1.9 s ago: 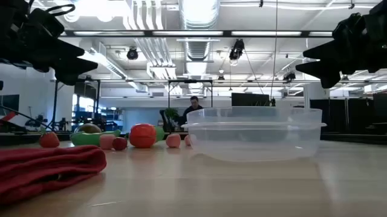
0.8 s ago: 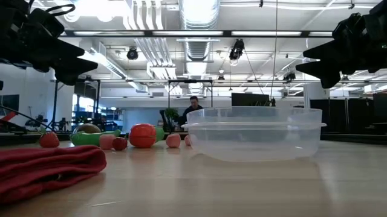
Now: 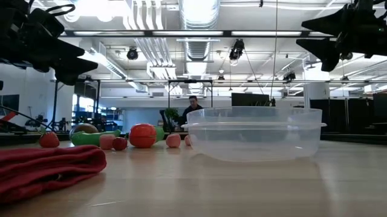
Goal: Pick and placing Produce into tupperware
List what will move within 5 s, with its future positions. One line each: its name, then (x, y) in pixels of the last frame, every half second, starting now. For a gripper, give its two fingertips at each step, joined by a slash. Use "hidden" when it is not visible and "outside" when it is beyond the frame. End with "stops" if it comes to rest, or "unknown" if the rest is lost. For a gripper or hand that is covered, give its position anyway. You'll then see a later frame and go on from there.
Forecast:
robot's left gripper: (95, 74)/(84, 64) (93, 9)/outside (99, 28)/(105, 18) (97, 53)/(97, 45) (42, 87)/(32, 79) (59, 104)/(38, 103) (76, 97)/(58, 98) (49, 100)/(47, 92) (41, 98)/(37, 85) (35, 101)/(24, 96) (71, 108)/(58, 110)
robot's right gripper: (302, 26)/(297, 42) (302, 25)/(297, 40) (298, 38)/(300, 52) (298, 41)/(301, 54) (298, 41)/(301, 54) (298, 41)/(301, 54) (298, 42)/(301, 54) (298, 42)/(301, 54) (298, 42)/(301, 54) (297, 45)/(301, 57) (297, 48)/(300, 60)

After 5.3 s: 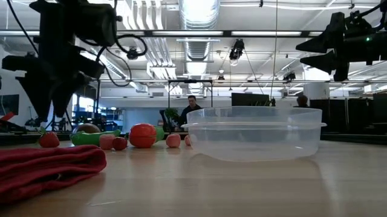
red strawberry with green leaves: (49, 139) (49, 139) (47, 139) (45, 139) (72, 117) (125, 87) (190, 68) (223, 88) (229, 120) (232, 139) (232, 139)
robot's left gripper: (60, 116)/(45, 119) (57, 130)/(44, 135) (48, 142)/(32, 148) (47, 141)/(36, 145) (50, 139)/(42, 141) (156, 70)/(155, 65) (199, 77)/(196, 67) (229, 96)/(227, 87) (217, 99)/(216, 83) (135, 80)/(144, 77) (121, 105)/(118, 106)

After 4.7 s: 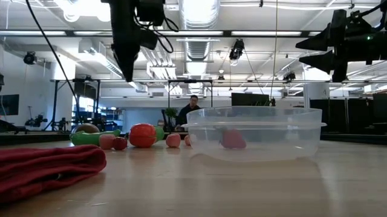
dark purple plum: hidden hidden hidden hidden hidden hidden hidden hidden hidden (155, 75) (195, 78)
robot's left gripper: (130, 83)/(129, 81) (100, 114)/(98, 116) (94, 118)/(92, 122) (95, 128)/(94, 132) (97, 130)/(97, 133) (96, 140)/(95, 143) (98, 140)/(96, 143) (96, 141)/(95, 142) (106, 126)/(106, 127) (161, 79)/(160, 77) (204, 85)/(203, 80)
robot's right gripper: (296, 46)/(299, 59) (296, 47)/(299, 59) (296, 47)/(300, 59) (296, 50)/(299, 62) (295, 58)/(299, 69) (295, 59)/(299, 69) (295, 59)/(299, 70) (295, 59)/(299, 70) (295, 59)/(299, 70) (295, 57)/(299, 70) (295, 52)/(295, 66)

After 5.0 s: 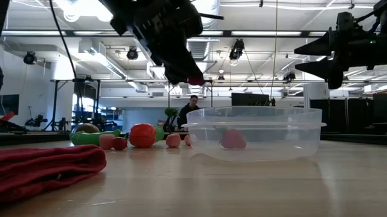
dark purple plum: (195, 78) (204, 139) (210, 141) stops
robot's left gripper: (204, 85)/(203, 80) (220, 111)/(220, 101) (183, 63)/(188, 59) (136, 99)/(146, 96) (125, 109)/(135, 109) (128, 125)/(139, 126) (131, 130)/(143, 130) (130, 137)/(142, 138) (130, 137)/(138, 138) (136, 134)/(142, 135) (177, 81)/(177, 78)

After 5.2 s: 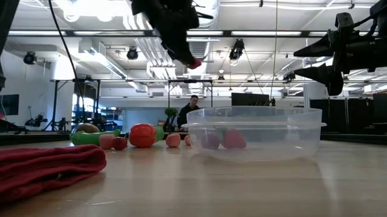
red strawberry with green leaves: (192, 63) (208, 96) (209, 98) (203, 138) stops
small pink apple: (191, 140) (191, 140) (191, 140) (191, 140) (191, 140) (191, 140) (191, 140) (194, 136) (204, 112) (220, 77) (234, 91)
robot's left gripper: (195, 68)/(194, 66) (210, 103)/(207, 99) (209, 105)/(206, 99) (204, 97)/(198, 90) (182, 94)/(171, 96) (187, 124)/(181, 125) (187, 141)/(183, 142) (191, 144)/(189, 145) (196, 139)/(195, 140) (224, 66)/(222, 63) (231, 95)/(231, 93)
robot's right gripper: (294, 56)/(295, 72) (298, 50)/(294, 68) (299, 48)/(295, 67) (299, 47)/(296, 68) (298, 49)/(295, 70) (298, 51)/(295, 72) (297, 54)/(295, 75) stops

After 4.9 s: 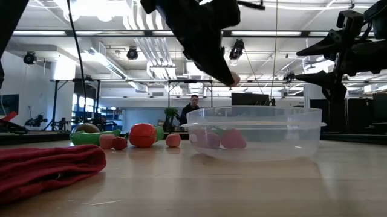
small pink apple: (232, 79) (241, 140) stops
small pink apple: (173, 140) (173, 140) (173, 140) (174, 140) (176, 140) (183, 125) (203, 98) (228, 111) (245, 141) stops
robot's left gripper: (232, 87)/(232, 85) (190, 95)/(186, 97) (178, 118)/(170, 121) (180, 135)/(173, 139) (178, 142)/(172, 145) (180, 137)/(178, 139) (208, 78)/(205, 76) (227, 94)/(227, 92) (155, 98)/(146, 100) (156, 102)/(146, 107) (149, 121)/(135, 128)
robot's right gripper: (297, 57)/(295, 77) (297, 57)/(295, 78) (297, 59)/(296, 79) (297, 63)/(296, 83) (297, 64)/(297, 84) (297, 64)/(297, 84) (297, 64)/(297, 84) (297, 64)/(297, 84) (297, 64)/(297, 84) (298, 66)/(297, 86) (297, 68)/(297, 87)

